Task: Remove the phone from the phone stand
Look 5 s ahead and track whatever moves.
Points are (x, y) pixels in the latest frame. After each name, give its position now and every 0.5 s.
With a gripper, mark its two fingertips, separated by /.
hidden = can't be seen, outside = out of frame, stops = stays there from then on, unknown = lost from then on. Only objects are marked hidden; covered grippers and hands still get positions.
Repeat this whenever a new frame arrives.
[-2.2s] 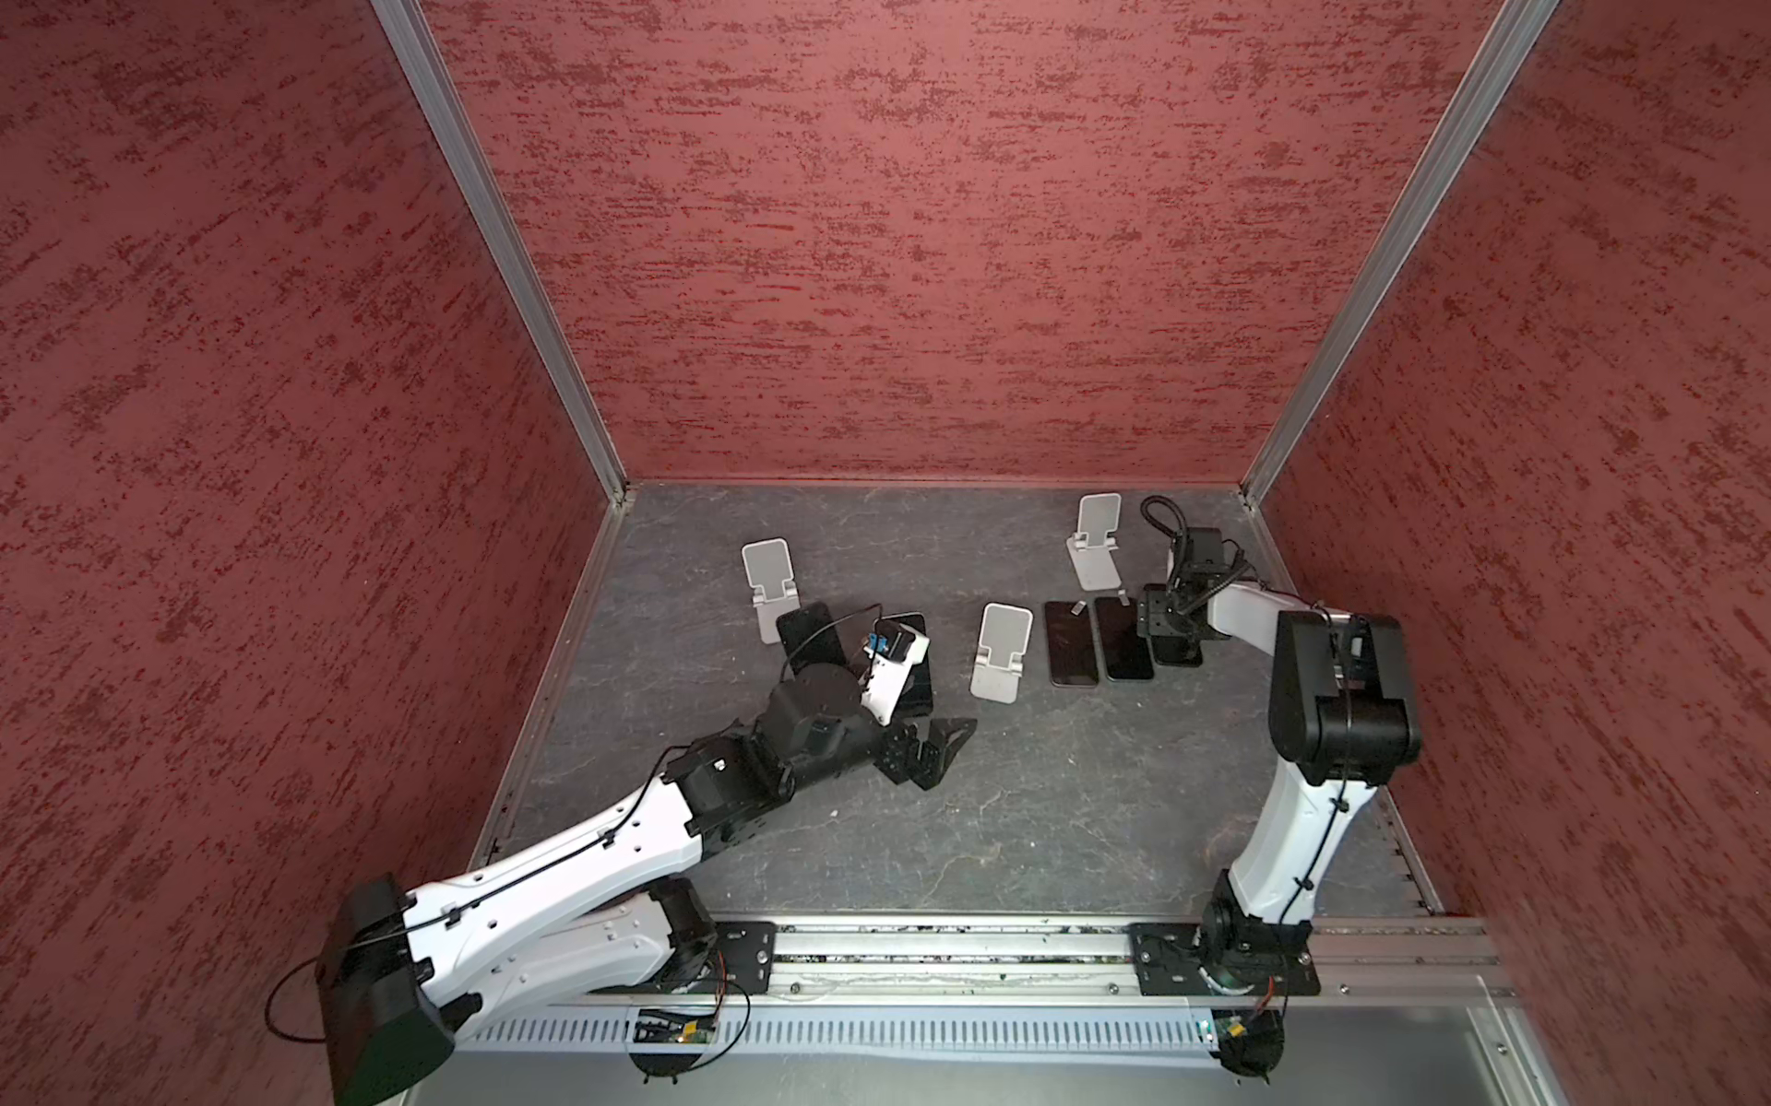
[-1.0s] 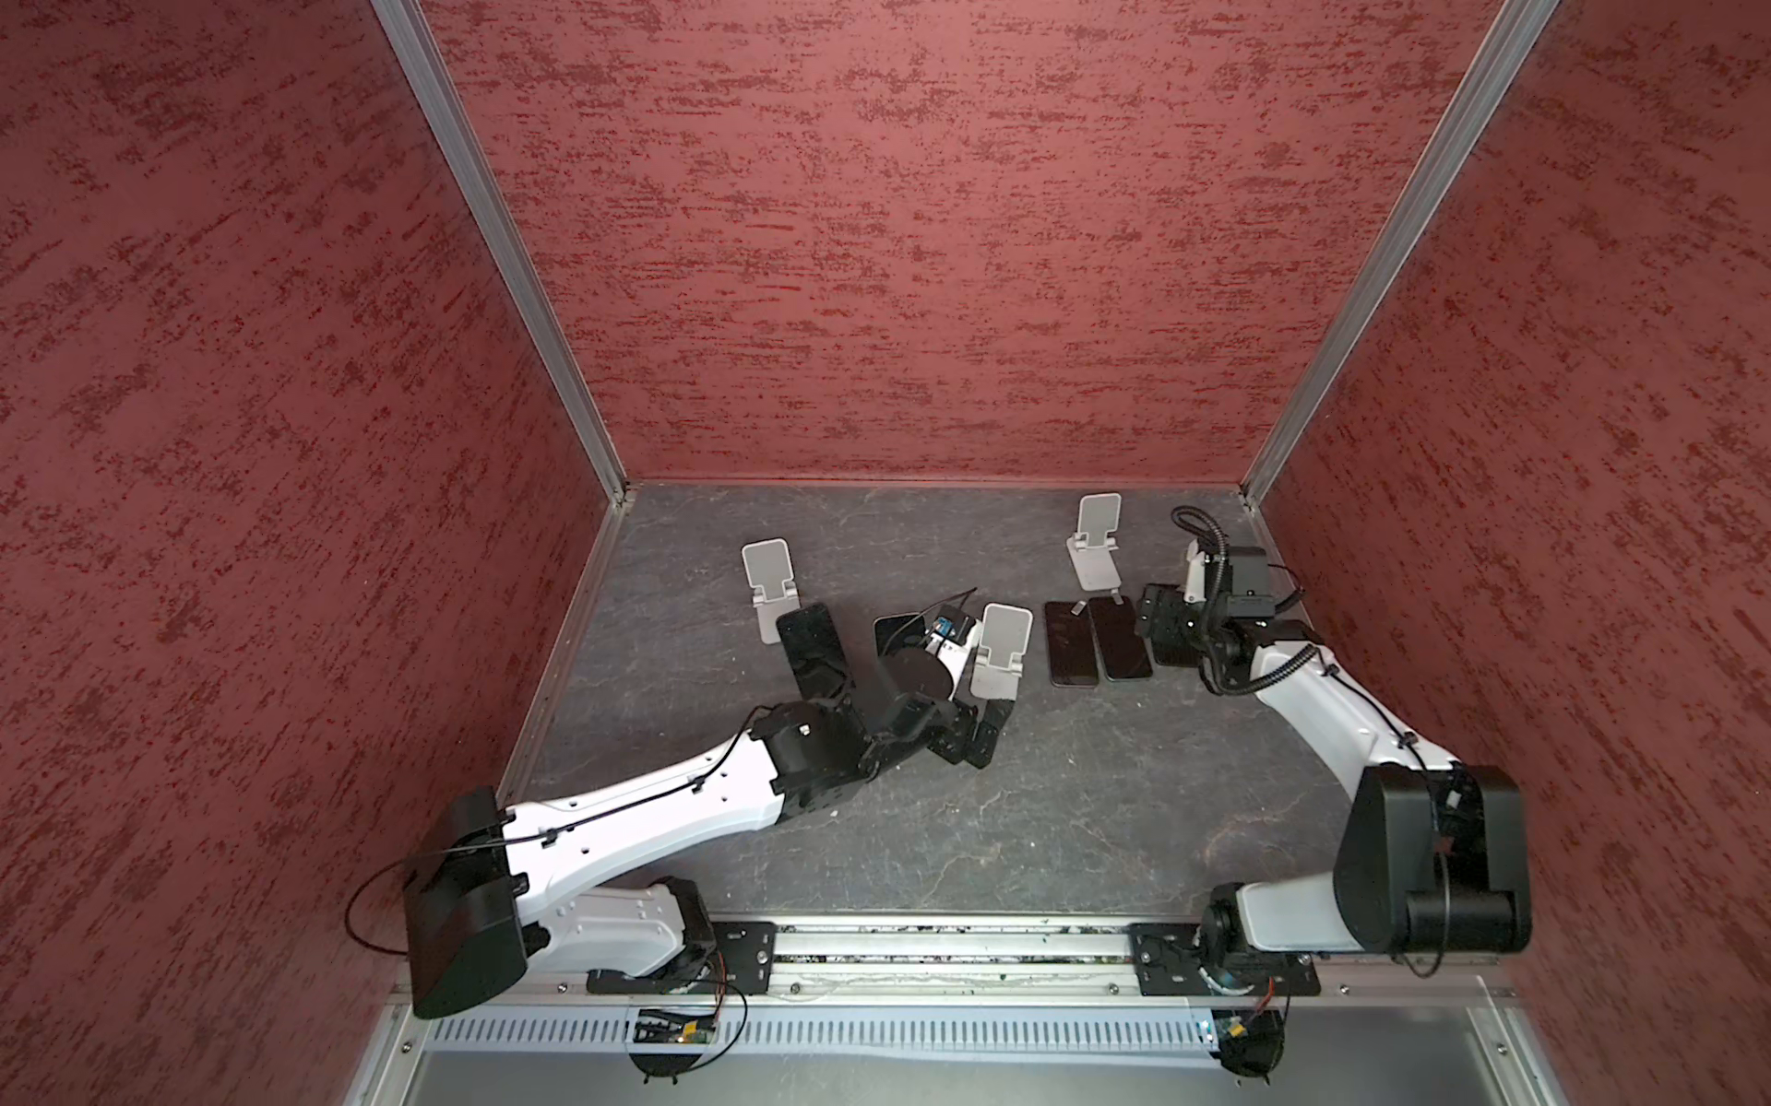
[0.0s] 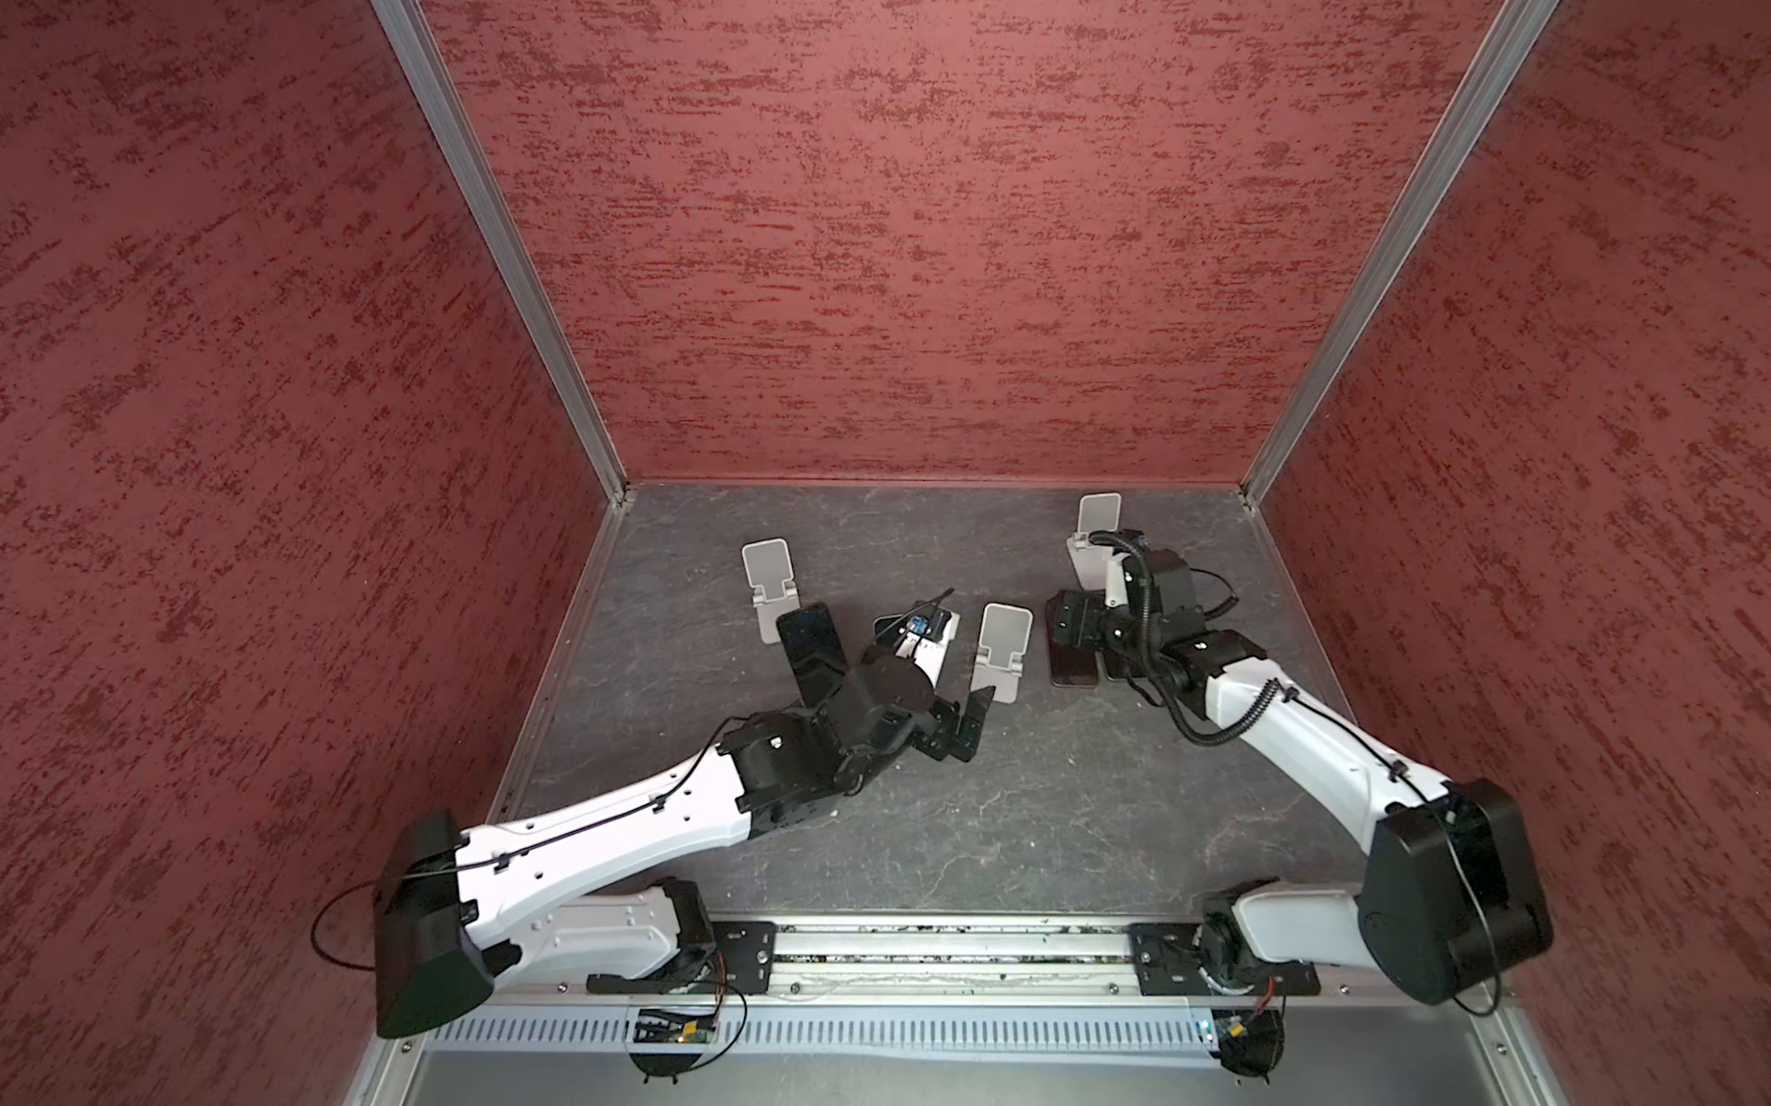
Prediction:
white phone stand: (1002, 653) (1002, 653) (1002, 653) (1000, 653) (999, 653) (989, 634) (986, 604) (997, 580) (1013, 561) stops
left gripper: (946, 700)/(991, 691) (905, 694)/(949, 686) (872, 700)/(916, 691) stops
right gripper: (1057, 606)/(1063, 644) (982, 606)/(988, 641) (971, 606)/(982, 639) (974, 618)/(996, 639) (976, 631)/(1010, 639) (965, 615)/(1003, 620) (961, 583)/(1001, 587) (973, 558)/(1015, 561) (991, 539)/(1032, 542) stops

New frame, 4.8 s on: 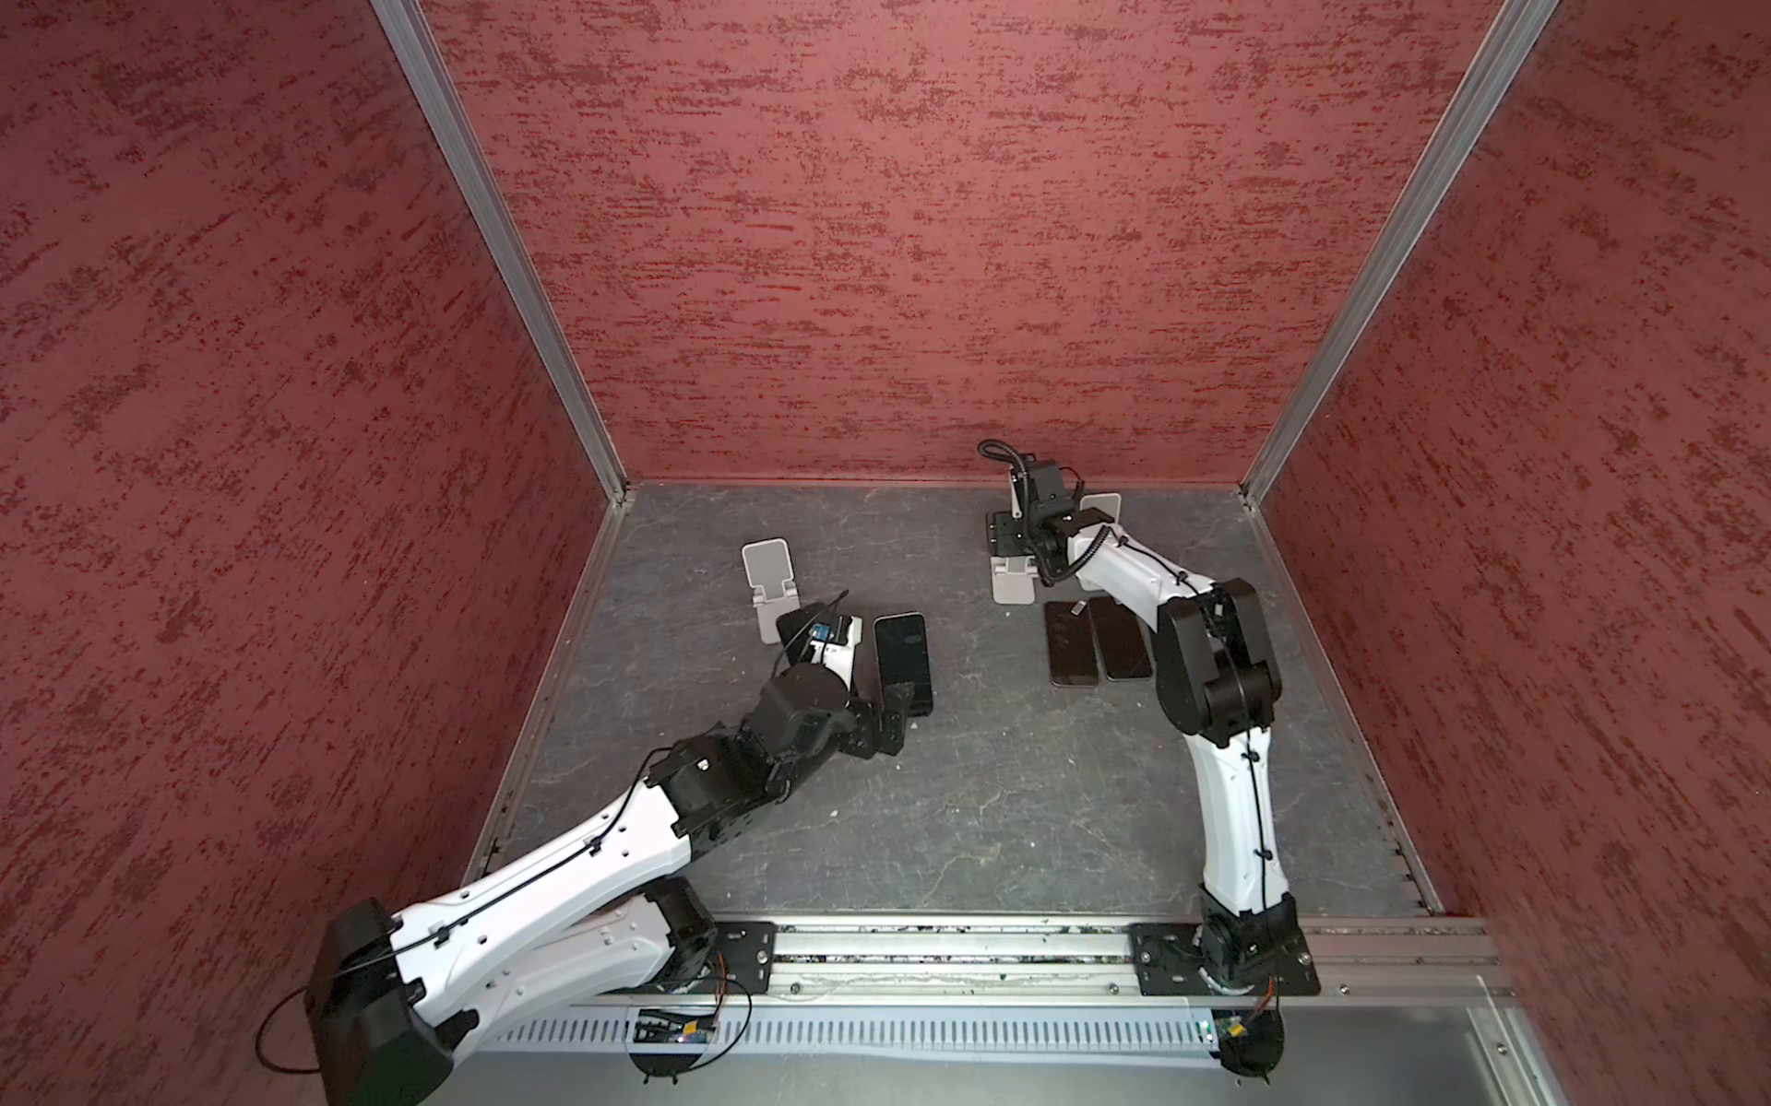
left gripper: (863, 694)/(910, 686) (863, 694)/(910, 686) (867, 690)/(914, 681) (869, 686)/(916, 677) (872, 680)/(919, 672) (875, 675)/(930, 669) stops
right gripper: (988, 534)/(1032, 539) (980, 523)/(1015, 542) (989, 514)/(1012, 540) (1013, 500)/(1015, 536) (1029, 550)/(1035, 586) (1035, 603)/(1040, 639) (1040, 612)/(1046, 650) (1046, 622)/(1051, 662) stops

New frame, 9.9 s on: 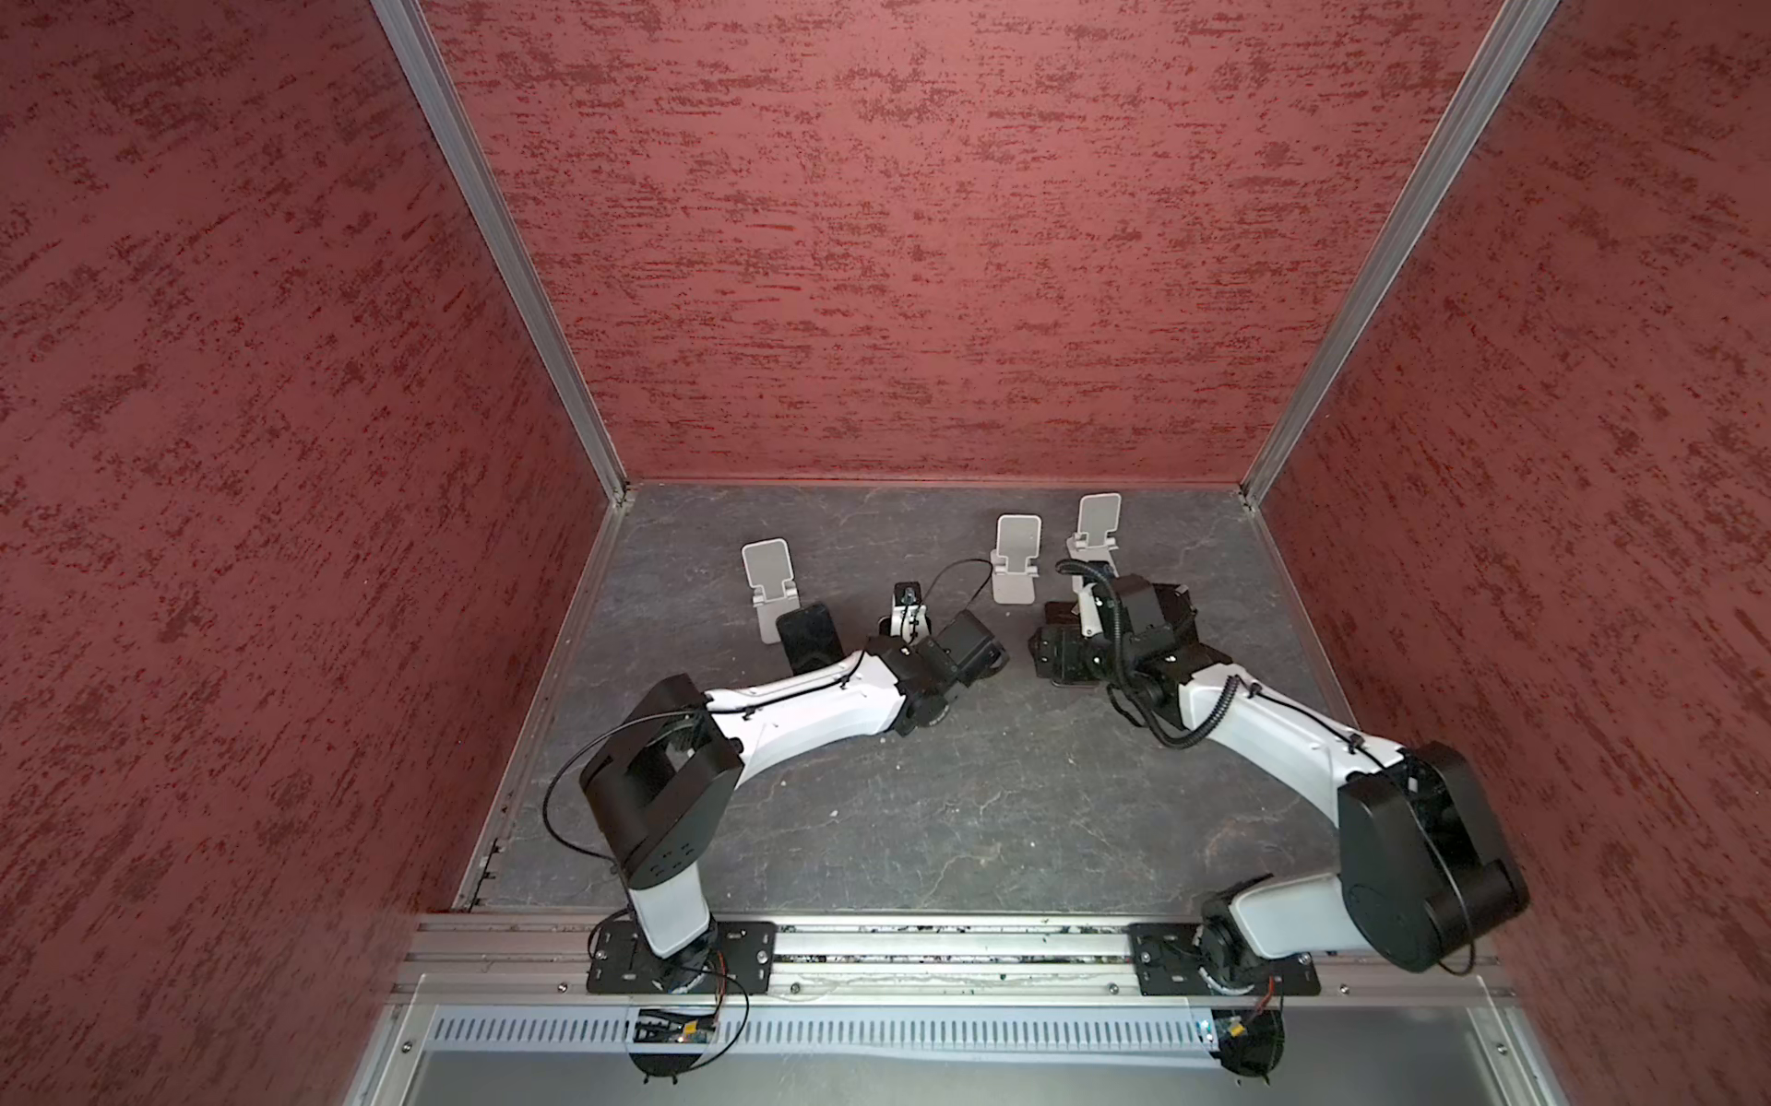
black phone: (905, 661) (908, 655) (924, 650) (949, 653) (974, 658) (999, 661) (1002, 655) (991, 659) (985, 666) (979, 675) (974, 680)
left gripper: (877, 666)/(933, 664) (880, 658)/(935, 655) (896, 653)/(952, 650) (921, 653)/(977, 653) (946, 655)/(1002, 658) (971, 658)/(1027, 661) (974, 653)/(1029, 653) (964, 654)/(1019, 654) (957, 658)/(1013, 658) (952, 667)/(1007, 667) (949, 672)/(1002, 669)
right gripper: (1032, 636)/(1040, 669) (1032, 636)/(1040, 669) (1035, 633)/(1043, 669) (1057, 622)/(1063, 661) (1090, 603)/(1096, 644) (1115, 586)/(1112, 625) (1132, 594)/(1124, 633) stops

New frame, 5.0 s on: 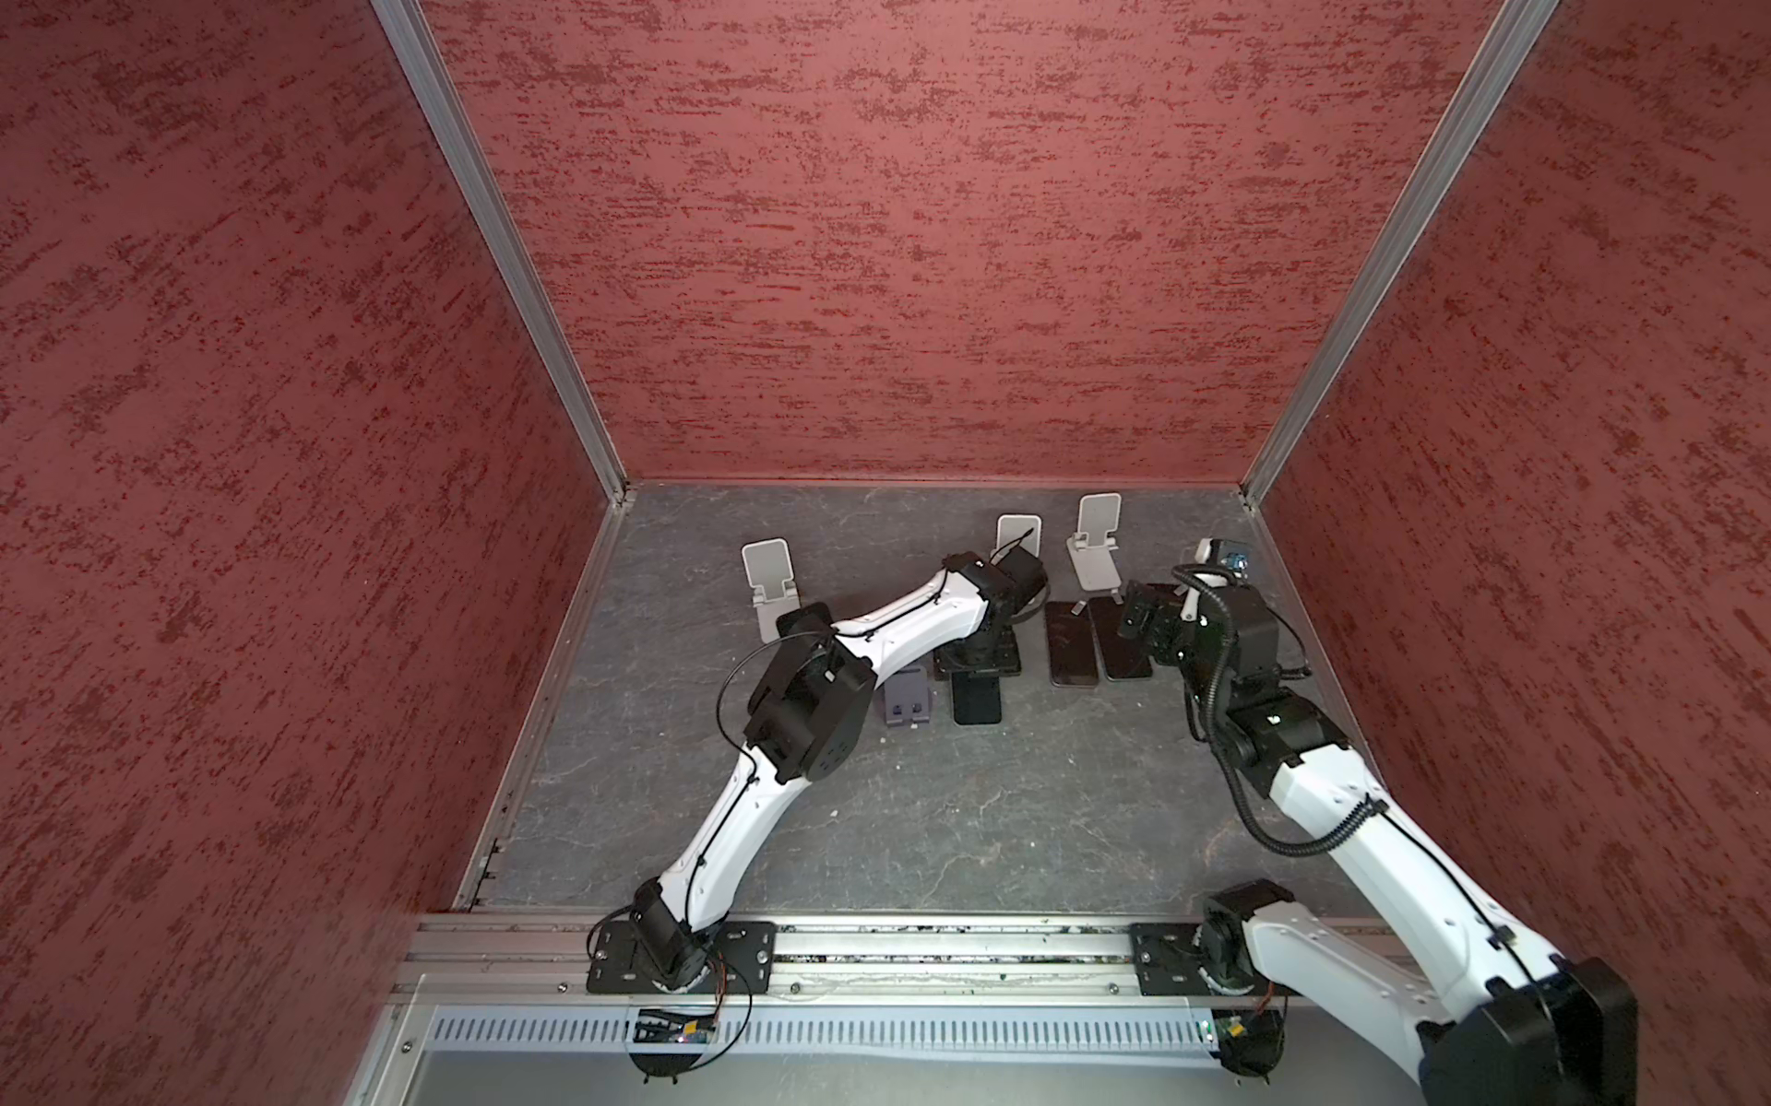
left gripper: (949, 672)/(1002, 669) (947, 676)/(1000, 673) (946, 677)/(999, 675) (942, 677)/(1003, 675) (936, 677)/(1010, 673) (933, 677)/(1013, 672) (933, 676)/(1014, 671) (935, 664)/(1024, 661) (962, 643)/(1043, 650) (943, 648)/(1018, 657) (894, 659)/(967, 665)
right gripper: (1129, 594)/(1124, 633) (1129, 594)/(1124, 633) (1129, 594)/(1124, 633) (1129, 596)/(1124, 635) (1129, 597)/(1124, 636) (1129, 597)/(1124, 636) (1128, 598)/(1122, 636) (1120, 599)/(1112, 638) (1110, 604)/(1104, 643) (1093, 599)/(1089, 638) (1053, 599)/(1054, 636)

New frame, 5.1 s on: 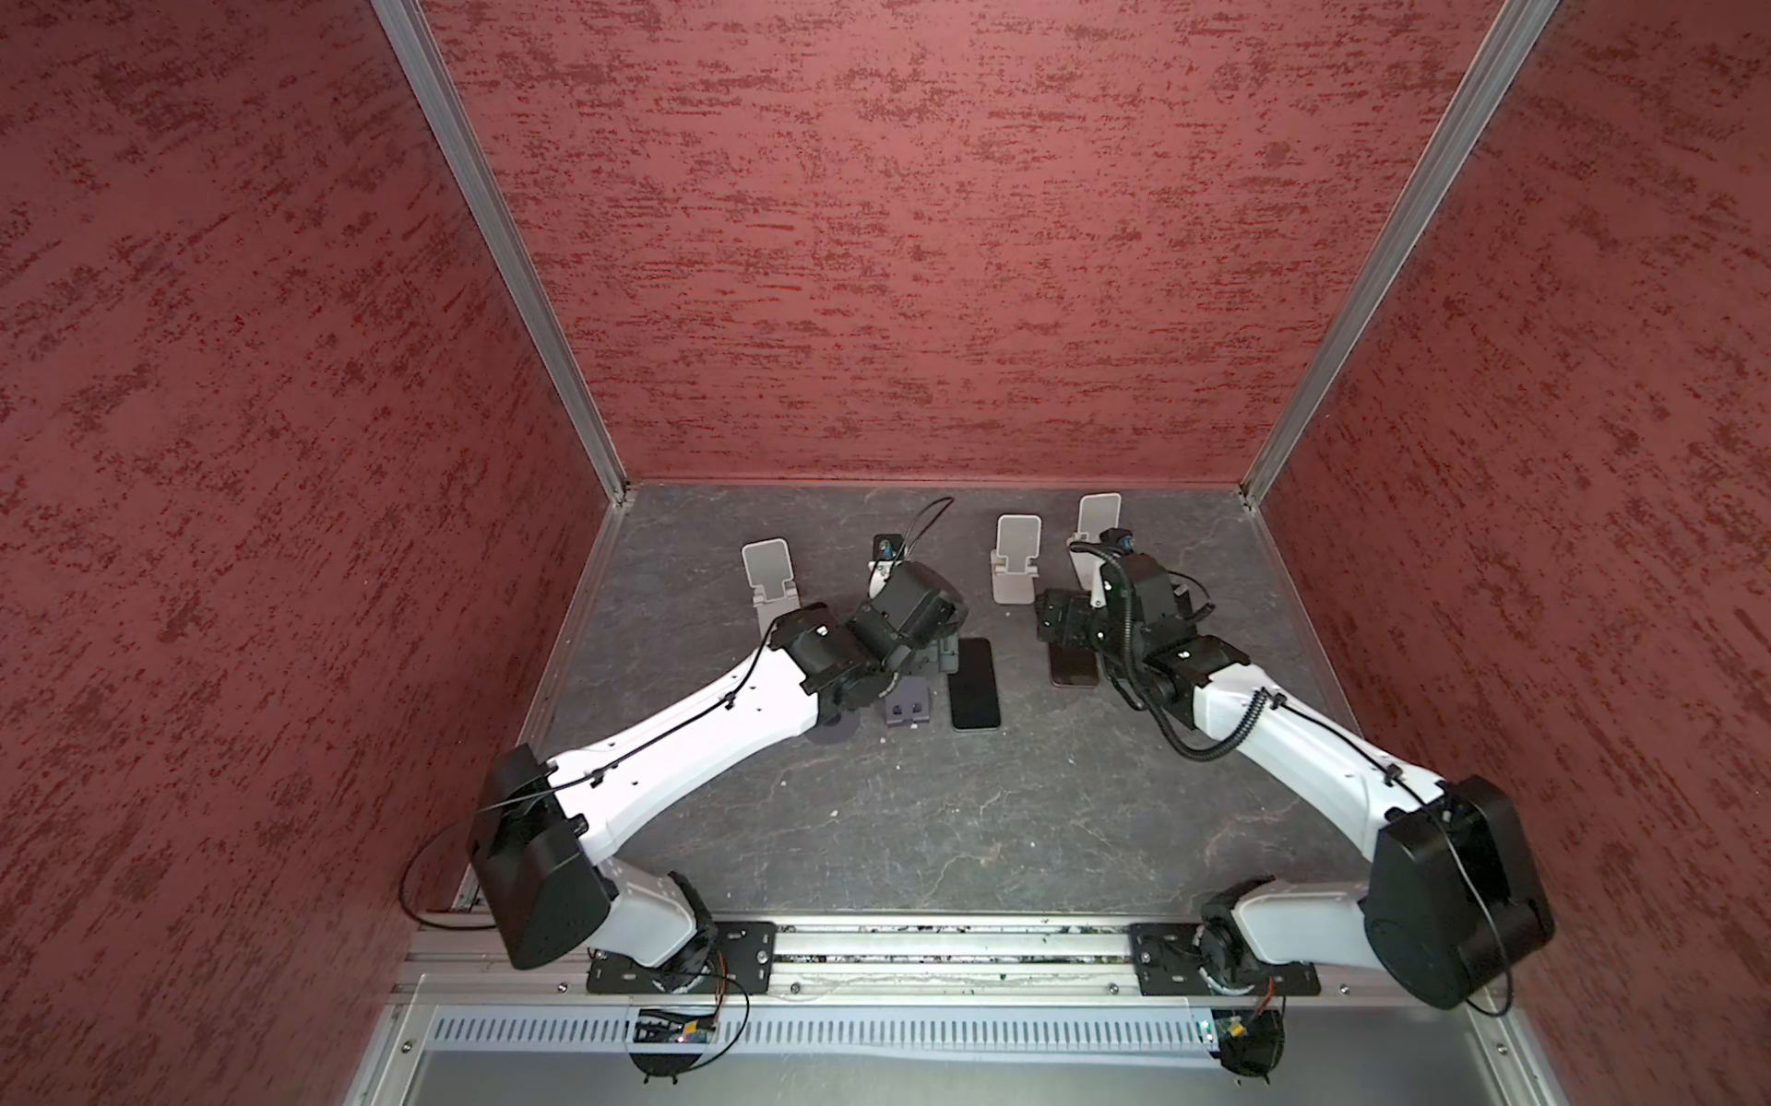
gray phone stand: (905, 694) (905, 694) (905, 694) (905, 692) (905, 690) (905, 687) (898, 672) (894, 636) (916, 603) (939, 578) (944, 578)
left gripper: (880, 661)/(952, 666) (825, 666)/(896, 672) (786, 686)/(858, 686) (783, 687)/(854, 686) (780, 688)/(850, 686) (778, 688)/(847, 686) (780, 686)/(849, 684) (778, 686)/(847, 683) (776, 683)/(847, 679) stops
right gripper: (1040, 600)/(1043, 636) (966, 614)/(971, 653) (894, 650)/(905, 688) (890, 659)/(912, 684) (886, 668)/(919, 679) (883, 673)/(924, 673) (876, 659)/(918, 659) (872, 624)/(914, 622) (895, 592)/(935, 589) (920, 566)/(959, 564) (924, 564)/(963, 564)

